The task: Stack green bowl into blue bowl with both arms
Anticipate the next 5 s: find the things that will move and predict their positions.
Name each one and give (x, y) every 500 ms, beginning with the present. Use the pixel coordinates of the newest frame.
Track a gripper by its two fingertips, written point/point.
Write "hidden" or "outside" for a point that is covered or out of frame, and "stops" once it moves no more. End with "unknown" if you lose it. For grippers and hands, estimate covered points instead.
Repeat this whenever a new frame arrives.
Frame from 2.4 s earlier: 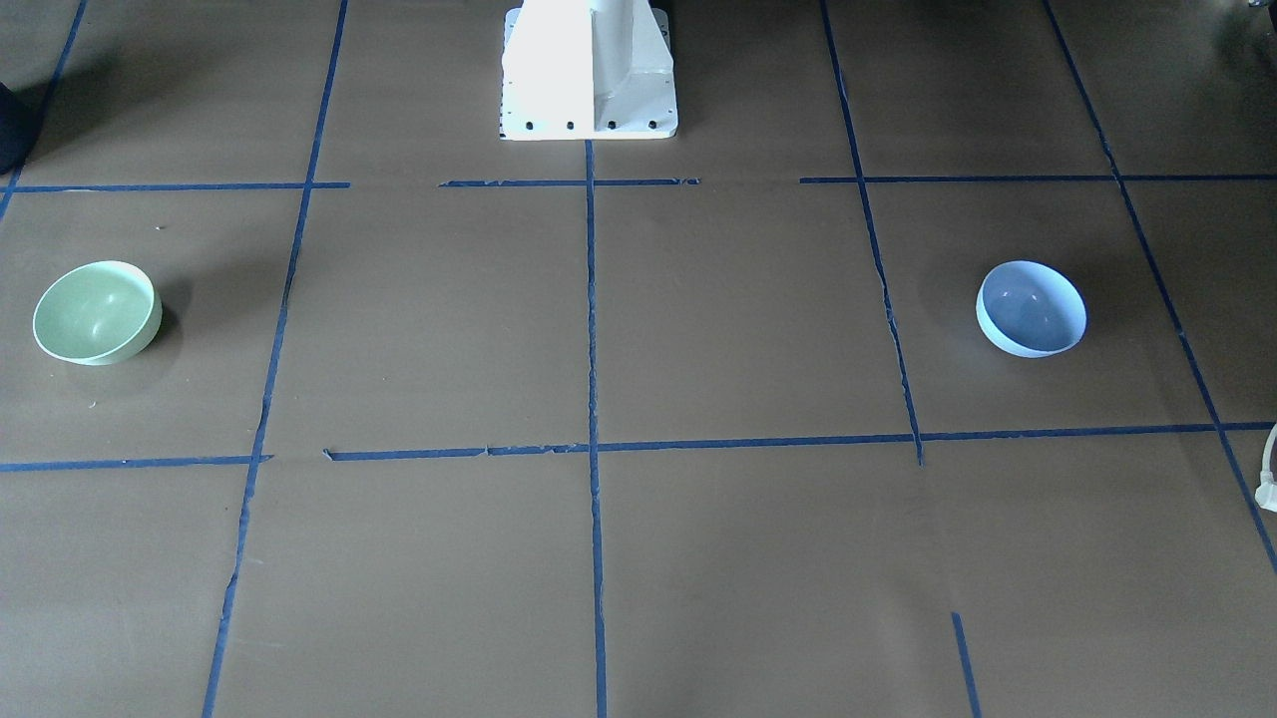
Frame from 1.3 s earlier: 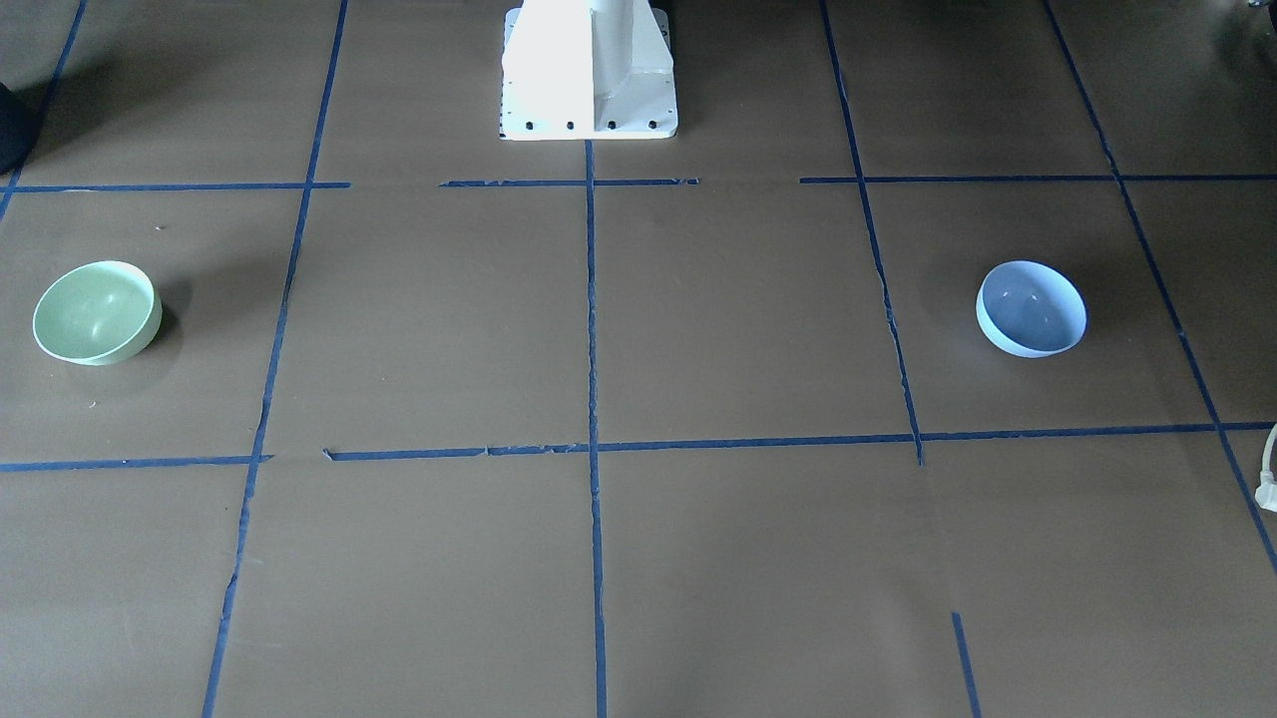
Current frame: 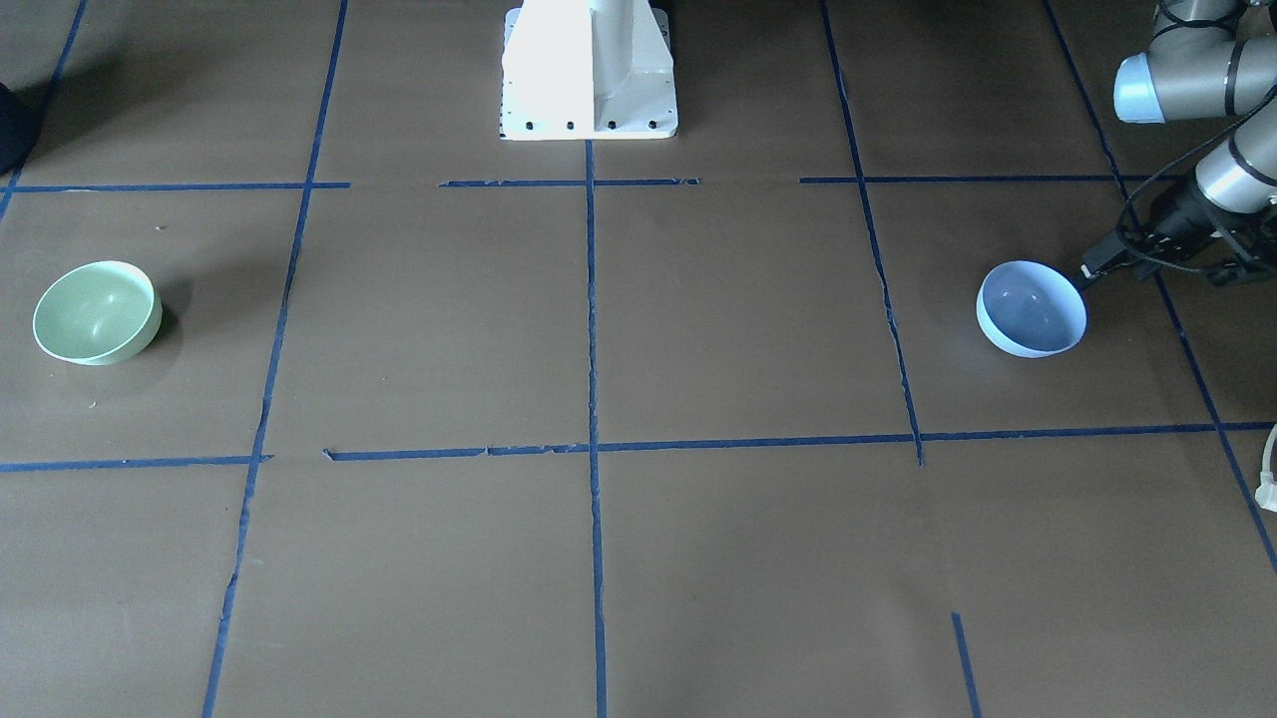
blue bowl: (1030, 309) (1030, 309) (1012, 308) (947, 306) (811, 307) (661, 308) (591, 312) stops
robot's left gripper: (1130, 277)/(1075, 285) (1085, 296)/(1039, 304) (1060, 302)/(1043, 305) (987, 294)/(985, 294) (779, 304)/(776, 305) (645, 292)/(642, 293) (636, 296)/(631, 297) (663, 284)/(611, 299) (721, 241)/(654, 257) (808, 210)/(738, 222) (824, 209)/(753, 220)
robot's right gripper: outside outside outside outside outside outside outside outside outside outside (41, 299)/outside

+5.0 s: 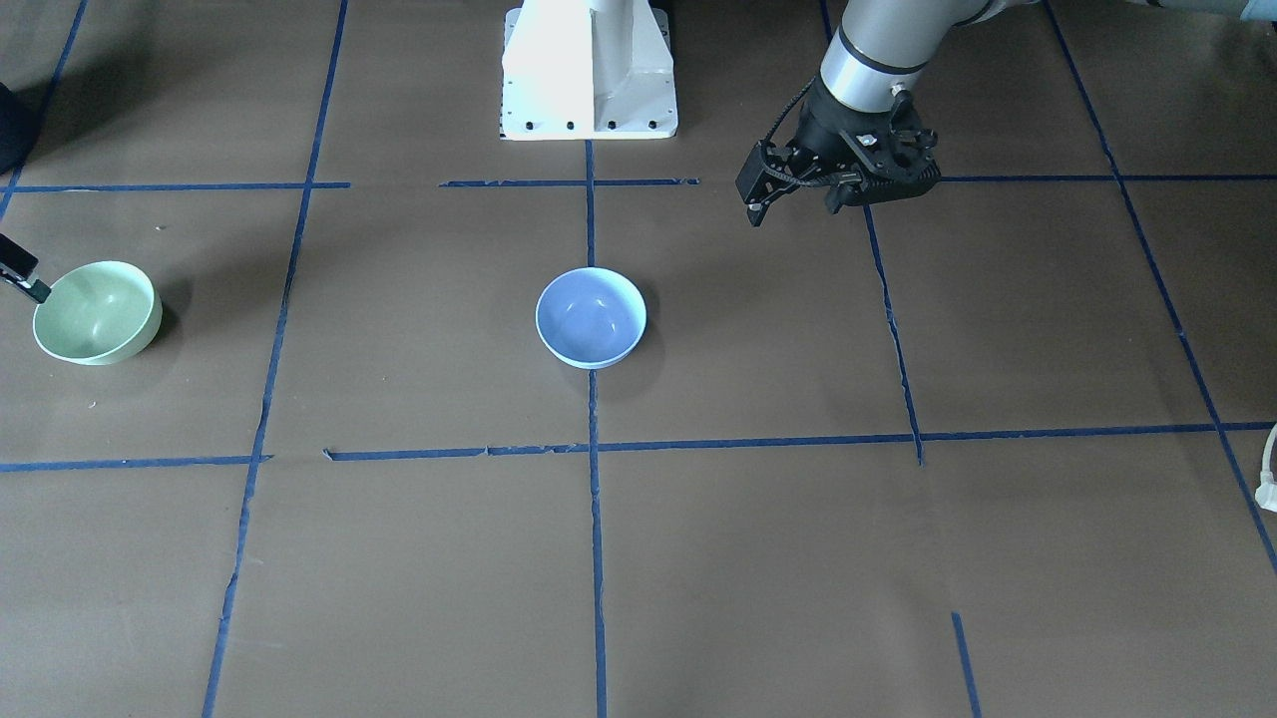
green bowl: (98, 313) (100, 315) (101, 317) (114, 315) (201, 311) (347, 307) (494, 303) (556, 295) (576, 287) (589, 285) (590, 295)
robot's left gripper: (824, 210)/(753, 221) (827, 211)/(756, 222) (827, 213)/(756, 225) (827, 217)/(757, 229) (834, 233)/(764, 247) (902, 266)/(831, 281) (1035, 281)/(958, 292) (1091, 278)/(1012, 285) stops
robot's right gripper: (46, 300)/outside (79, 313)/(21, 314) (78, 324)/(56, 323) (92, 320)/(89, 320) (176, 324)/(174, 324) (314, 337)/(312, 338) (462, 325)/(459, 326) (528, 302)/(525, 303) (542, 294)/(539, 294) (550, 290)/(547, 291) (563, 293)/(521, 299)

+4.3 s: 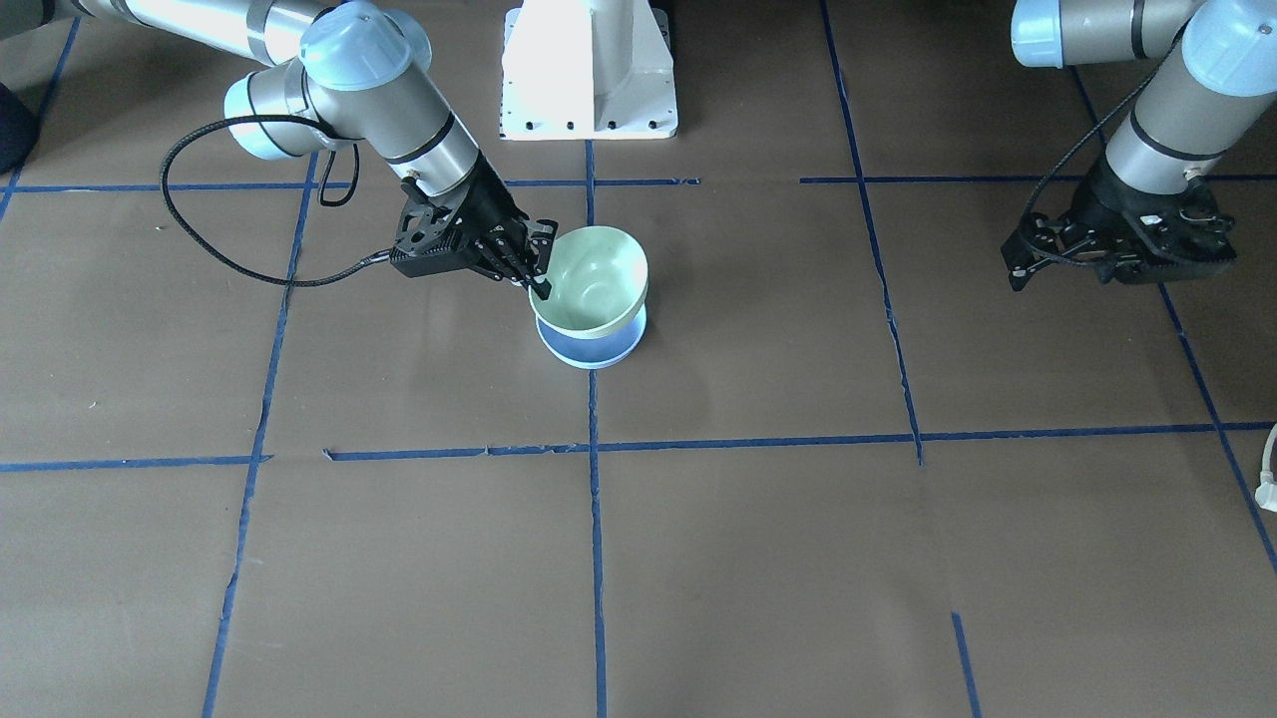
green bowl: (589, 281) (589, 292) (590, 302) stops
robot's left gripper: (1092, 278)/(1013, 285) (1092, 278)/(1012, 285) (1092, 278)/(1013, 284) (1151, 281)/(1069, 281) outside/(1222, 289) outside outside outside outside outside outside
robot's right gripper: (549, 291)/(546, 291) (558, 294)/(534, 297) (559, 295)/(496, 303) (441, 326)/(370, 339) (169, 353)/(87, 379) outside outside outside outside outside outside

